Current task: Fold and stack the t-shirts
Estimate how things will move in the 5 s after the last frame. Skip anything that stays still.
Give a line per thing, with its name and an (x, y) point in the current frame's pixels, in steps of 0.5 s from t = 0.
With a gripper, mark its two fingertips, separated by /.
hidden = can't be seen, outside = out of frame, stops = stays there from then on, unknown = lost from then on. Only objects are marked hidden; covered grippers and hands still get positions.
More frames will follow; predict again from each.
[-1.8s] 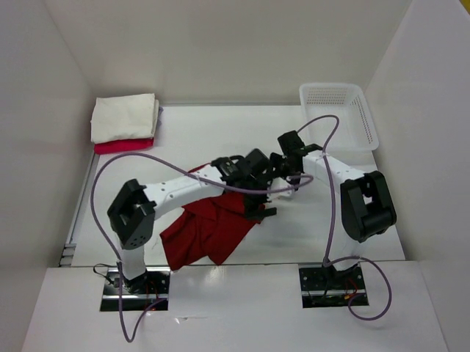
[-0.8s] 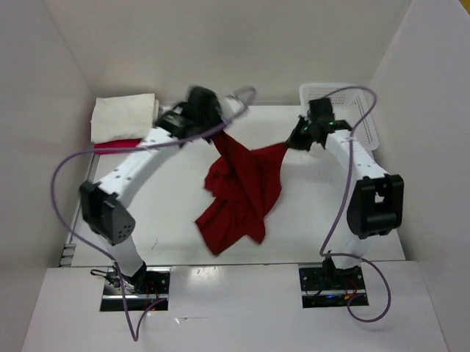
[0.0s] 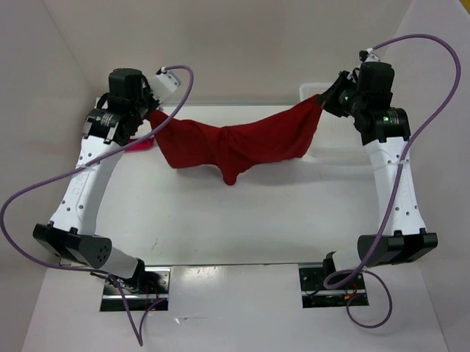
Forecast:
dark red t-shirt: (239, 140) (241, 184) (241, 185) (241, 185) (240, 179) (232, 89) (224, 134) (238, 155) (244, 161) stops
robot's left gripper: (138, 101)/(138, 101) (147, 207)/(149, 225) (132, 174)/(146, 184) (139, 185)/(155, 193) (164, 193)/(164, 193) (145, 116)/(146, 116) (149, 186)/(156, 206) (153, 131)/(169, 147) (197, 165)/(201, 175) (193, 167)/(199, 178) (196, 164)/(196, 164)
robot's right gripper: (318, 98)/(318, 98) (304, 170)/(318, 181) (267, 137)/(284, 144) (274, 153)/(291, 157) (280, 151)/(280, 151) (291, 60)/(291, 60) (274, 169)/(274, 169) (310, 163)/(310, 163) (311, 166)/(311, 166) (310, 169)/(310, 169) (310, 171)/(310, 171)

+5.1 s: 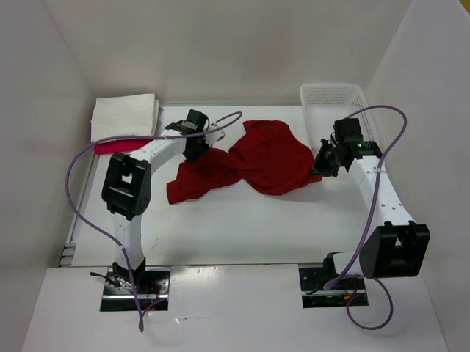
dark red t-shirt: (244, 162) (246, 160) (244, 158) (246, 158) (248, 159) (243, 146) (243, 119) (262, 146) (233, 179) (212, 183) (219, 169)
robot's left gripper: (192, 158)/(192, 158) (181, 186)/(181, 186) (163, 168)/(171, 178) (157, 178)/(164, 189) (164, 182)/(170, 194) (166, 181)/(166, 181) (105, 74)/(105, 74) (85, 82)/(85, 82) (133, 94)/(133, 94) (148, 126)/(148, 126) (145, 122)/(145, 122)
robot's right gripper: (310, 172)/(310, 172) (313, 160)/(313, 160) (308, 158)/(308, 158) (304, 158)/(304, 158) (303, 160)/(303, 160) (309, 145)/(309, 145) (339, 60)/(339, 60) (421, 64)/(421, 64) (289, 69)/(289, 69) (289, 99)/(289, 99) (300, 96)/(300, 96)

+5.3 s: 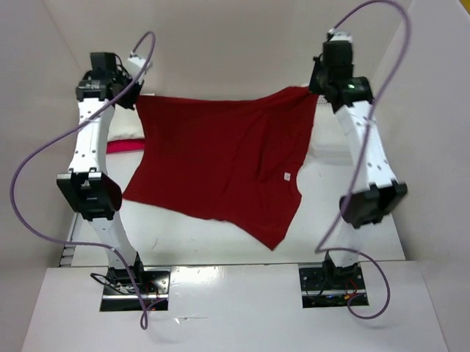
dark red t-shirt: (224, 160) (226, 154) (228, 149) (227, 155) (224, 164) (221, 175) (216, 186) (214, 186) (214, 186) (214, 186) (209, 184)
robot's left gripper: (135, 100)/(135, 100) (74, 46)/(74, 46) (91, 57)/(91, 57) (130, 96)/(130, 96) (150, 115)/(150, 115) (146, 136)/(146, 136) (143, 151)/(143, 151) (140, 152)/(143, 154) (124, 151)/(138, 160) (125, 186)/(141, 193) (137, 196)/(137, 196)
robot's right gripper: (317, 82)/(317, 82) (425, 58)/(425, 58) (400, 53)/(400, 53) (297, 79)/(297, 79) (303, 96)/(303, 96) (296, 117)/(296, 117) (282, 167)/(282, 167) (275, 179)/(284, 181) (286, 177)/(293, 180) (279, 212)/(293, 222) (280, 222)/(280, 222)

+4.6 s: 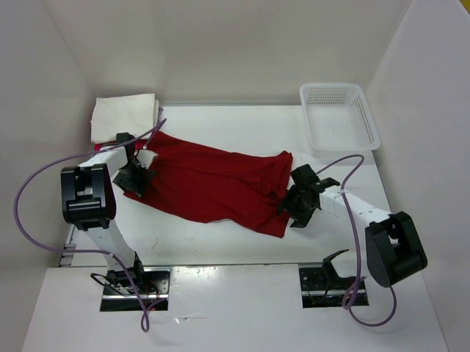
dark red t-shirt: (214, 186) (208, 183) (206, 205) (203, 207) (203, 207) (203, 207) (203, 207) (203, 199) stops
robot's left gripper: (127, 190)/(141, 197) (132, 199)/(132, 199) (120, 221)/(120, 221) (102, 205)/(114, 213) (129, 158)/(141, 164) (126, 164)/(139, 168) (139, 169)/(139, 169) (134, 157)/(134, 157) (134, 160)/(141, 162) (128, 155)/(138, 157) (123, 178)/(134, 181)
robot's right gripper: (277, 216)/(290, 225) (286, 217)/(286, 217) (293, 211)/(300, 221) (292, 184)/(298, 189) (273, 164)/(284, 169) (268, 165)/(281, 169) (273, 174)/(273, 174) (287, 159)/(287, 159) (282, 152)/(289, 156) (287, 169)/(287, 169) (273, 195)/(282, 199)

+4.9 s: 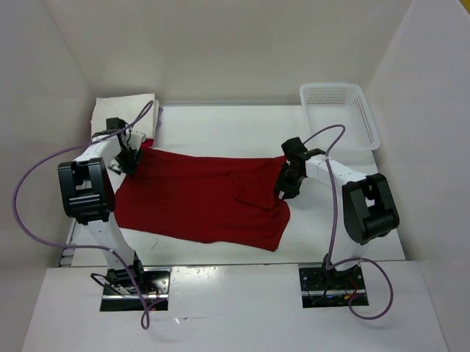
robot's left gripper: (122, 174)/(132, 177) (122, 180)/(133, 184) (122, 180)/(133, 184) (122, 180)/(133, 184) (128, 183)/(128, 183) (126, 185)/(126, 185) (123, 188)/(123, 188) (122, 191)/(122, 191) stops
robot's right gripper: (275, 194)/(282, 198) (280, 193)/(287, 197) (283, 204)/(290, 207) (283, 204)/(285, 205) (297, 209)/(297, 209) (300, 211)/(303, 214) (289, 189)/(291, 190) (271, 190)/(271, 190) (246, 187)/(258, 190) (260, 178)/(270, 182) (261, 168)/(271, 172)

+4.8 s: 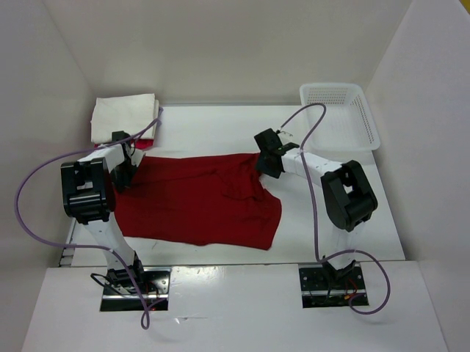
dark red t-shirt: (196, 202) (197, 201) (198, 200) (200, 197) (201, 195) (201, 198) (203, 201) (204, 201) (208, 203) (212, 205) (212, 205)
robot's left gripper: (120, 192)/(120, 192) (119, 193)/(119, 193) (119, 193)/(119, 193) (119, 193)/(119, 193) (118, 192)/(122, 194) (113, 181)/(121, 184) (116, 173)/(125, 176) (119, 187)/(128, 190) (117, 180)/(137, 186) (120, 170)/(137, 177) (125, 185)/(137, 191)
robot's right gripper: (260, 169)/(271, 174) (262, 171)/(265, 172) (283, 163)/(283, 163) (275, 159)/(287, 163) (282, 201)/(294, 207) (285, 212)/(285, 212) (295, 206)/(308, 218) (289, 220)/(298, 228) (299, 210)/(309, 224) (291, 190)/(297, 197) (280, 200)/(287, 205)

